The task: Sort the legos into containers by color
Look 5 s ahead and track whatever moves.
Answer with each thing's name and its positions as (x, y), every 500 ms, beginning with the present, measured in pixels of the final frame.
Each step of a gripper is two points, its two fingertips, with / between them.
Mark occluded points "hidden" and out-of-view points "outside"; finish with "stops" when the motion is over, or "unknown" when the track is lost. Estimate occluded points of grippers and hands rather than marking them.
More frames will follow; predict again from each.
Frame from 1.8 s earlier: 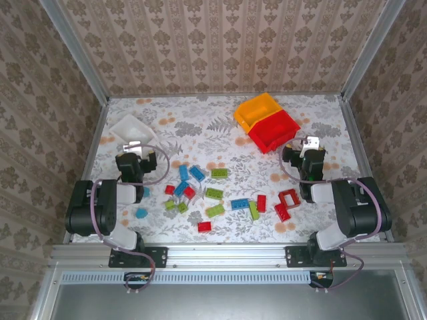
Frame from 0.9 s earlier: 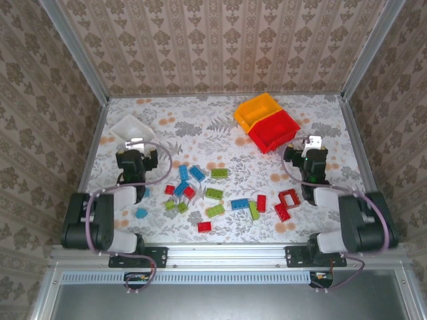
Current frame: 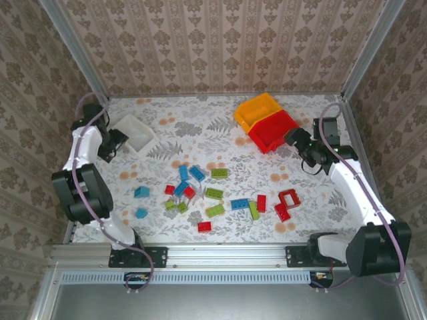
white bin: (134, 135) (135, 134) (135, 134) (157, 132) (179, 131) (198, 130) (202, 134) stops
yellow bin: (258, 113) (258, 113) (258, 113) (253, 117) (248, 121) (243, 126) (234, 133) stops
red bin: (274, 131) (274, 131) (274, 131) (273, 131) (273, 131) (271, 131) (264, 132) stops
robot's left gripper: (113, 157)/(124, 144) (119, 146)/(126, 139) (125, 144)/(128, 142) (149, 136)/(151, 136) (172, 131)/(173, 131) (186, 131)/(188, 131) (188, 135)/(190, 134) (189, 135)/(192, 135) (183, 132)/(194, 130) (177, 122)/(189, 119) (186, 158)/(199, 157)
robot's right gripper: (289, 138)/(303, 153) (281, 138)/(295, 151) (281, 138)/(293, 150) (280, 132)/(290, 141) (282, 139)/(286, 142) (283, 131)/(285, 132) (273, 132)/(276, 132) (273, 132)/(276, 132) (271, 127)/(281, 128) (271, 115)/(282, 117) (234, 178)/(249, 171)

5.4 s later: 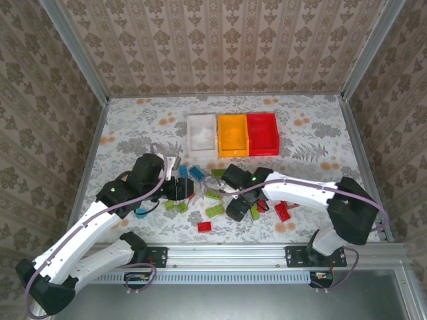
small red lego brick: (189, 193) (189, 193) (189, 193) (189, 193) (189, 193) (189, 193) (189, 193) (189, 193) (195, 169) (198, 143) (199, 140)
robot's left gripper: (181, 184)/(193, 186) (180, 183)/(193, 184) (192, 179)/(205, 179) (227, 162)/(239, 164) (239, 166)/(250, 171) (207, 177)/(219, 179) (181, 196)/(195, 188) (184, 198)/(194, 191) (191, 176)/(197, 172) (195, 141)/(201, 139) (195, 145)/(204, 141)
robot's right gripper: (234, 213)/(246, 195) (238, 206)/(246, 193) (249, 178)/(255, 174) (260, 143)/(267, 144) (258, 141)/(271, 143) (245, 152)/(259, 151) (222, 186)/(236, 181) (221, 186)/(235, 180) (227, 174)/(241, 170) (236, 157)/(251, 156) (240, 157)/(257, 157)

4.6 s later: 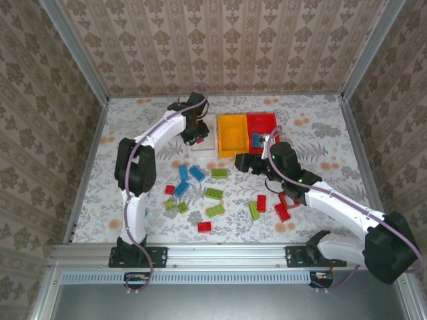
long green lego brick: (220, 173) (220, 173) (220, 173) (220, 173) hidden hidden hidden hidden hidden (231, 141) (231, 141)
robot's left gripper: (196, 140)/(202, 138) (195, 145)/(204, 141) (191, 140)/(204, 135) (178, 173)/(191, 170) (177, 172)/(190, 169) (179, 170)/(192, 167) (189, 160)/(202, 158) (181, 167)/(194, 164) (158, 195)/(169, 183) (164, 196)/(171, 182) (166, 189)/(169, 184)
robot's right gripper: (236, 157)/(252, 156) (240, 157)/(257, 156) (238, 169)/(254, 166) (222, 181)/(236, 170) (215, 177)/(228, 166) (220, 177)/(225, 173) (227, 143)/(233, 142) (225, 143)/(238, 142) (198, 172)/(210, 161) (194, 191)/(204, 176) (196, 188)/(207, 174)

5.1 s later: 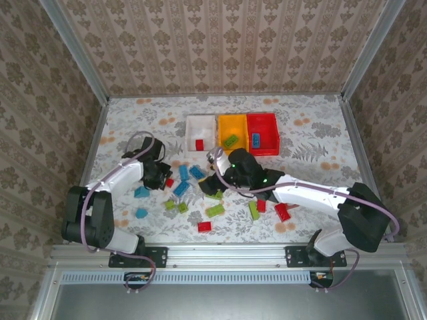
small red lego brick: (168, 182) (194, 138) (200, 141) (206, 145) (207, 145) (207, 145) (207, 145) (207, 145) hidden hidden (207, 145)
long blue lego brick: (197, 173) (197, 173) (197, 173) (197, 173) (196, 174) (196, 174) (195, 174) (213, 156) (260, 141) hidden hidden
robot's left gripper: (165, 185)/(168, 179) (190, 138)/(195, 135) (202, 141)/(208, 139) (199, 141)/(209, 138) (182, 144)/(194, 139) (168, 176)/(181, 172) (166, 181)/(179, 177) (174, 176)/(187, 173) (215, 156)/(229, 159) (219, 164)/(233, 168) (203, 182)/(217, 190)
robot's right gripper: (199, 181)/(211, 168) (220, 148)/(237, 143) (224, 146)/(241, 142) (225, 148)/(242, 144) (210, 170)/(226, 160) (198, 184)/(211, 174) (196, 179)/(203, 174) (214, 161)/(221, 157) (261, 143)/(268, 143) (260, 142)/(272, 144) (246, 136)/(261, 137)

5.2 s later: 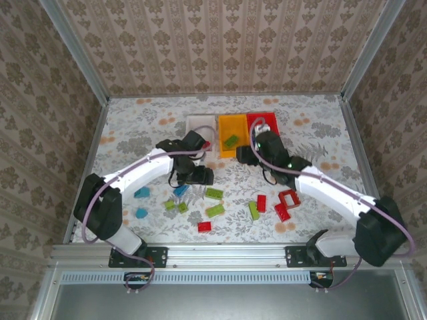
long green lego brick: (214, 194) (214, 194) (214, 194) (218, 183) (232, 141) (237, 141) (240, 142) stops
robot's left gripper: (193, 183)/(209, 184) (196, 201)/(208, 186) (210, 201)/(217, 188) (211, 196)/(215, 189) (232, 137)/(238, 133) (230, 141)/(239, 139) (228, 138)/(240, 135) (183, 149)/(195, 145) (150, 182)/(162, 177) (142, 186)/(155, 181) (140, 187)/(153, 182)
robot's right gripper: (240, 149)/(256, 147) (237, 171)/(254, 163) (238, 175)/(255, 166) (240, 174)/(256, 165) (256, 142)/(275, 139) (259, 137)/(278, 135) (259, 137)/(278, 137) (233, 164)/(250, 156) (200, 200)/(213, 184) (176, 183)/(193, 176) (178, 177)/(193, 171)

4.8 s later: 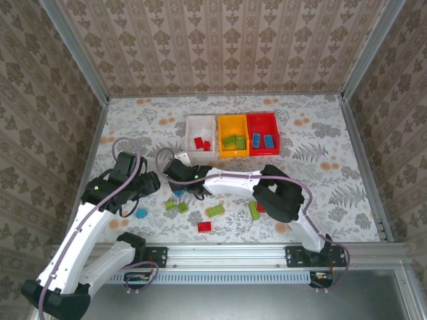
robot's left gripper: (141, 186)/(154, 181) (139, 187)/(152, 182) (155, 179)/(168, 176) (213, 155)/(226, 156) (236, 144)/(248, 147) (234, 148)/(247, 151) (210, 198)/(220, 207) (201, 220)/(210, 235) (197, 223)/(206, 236) (200, 217)/(205, 223) (192, 143)/(199, 144)
robot's right gripper: (175, 178)/(192, 172) (182, 176)/(190, 173) (196, 161)/(204, 159) (259, 135)/(266, 136) (258, 127)/(265, 129) (252, 125)/(266, 128) (245, 145)/(261, 145) (242, 176)/(257, 172) (242, 179)/(257, 175) (244, 177)/(258, 174) (235, 160)/(248, 156)

